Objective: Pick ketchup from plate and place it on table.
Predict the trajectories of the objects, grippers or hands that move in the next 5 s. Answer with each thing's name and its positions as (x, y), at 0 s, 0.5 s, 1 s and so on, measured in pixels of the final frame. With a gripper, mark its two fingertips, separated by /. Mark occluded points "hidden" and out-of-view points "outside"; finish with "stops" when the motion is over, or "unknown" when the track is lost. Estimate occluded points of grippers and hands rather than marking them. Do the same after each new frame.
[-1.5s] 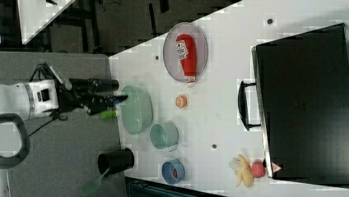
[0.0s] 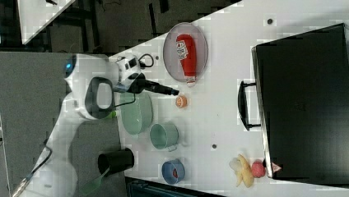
red ketchup bottle: (187, 59) (187, 59) (187, 59) (187, 59) (187, 58) (185, 56) (159, 61) (148, 71) (173, 94) (198, 117) (209, 122)
black robot gripper: (179, 93)/(174, 91) (186, 78)/(180, 77) (192, 66)/(185, 65) (197, 63)/(188, 61) (199, 59)/(190, 58) (196, 55)/(189, 54) (171, 60)/(163, 59) (160, 71)/(152, 70) (184, 95)/(176, 93) (207, 119)/(199, 116) (210, 121)/(202, 119)

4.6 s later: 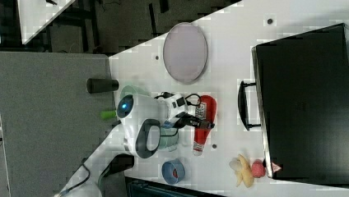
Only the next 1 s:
red ketchup bottle: (204, 123) (210, 122) (214, 121)
black robot gripper: (214, 126)/(206, 123) (208, 119)/(200, 117) (203, 114)/(195, 112)

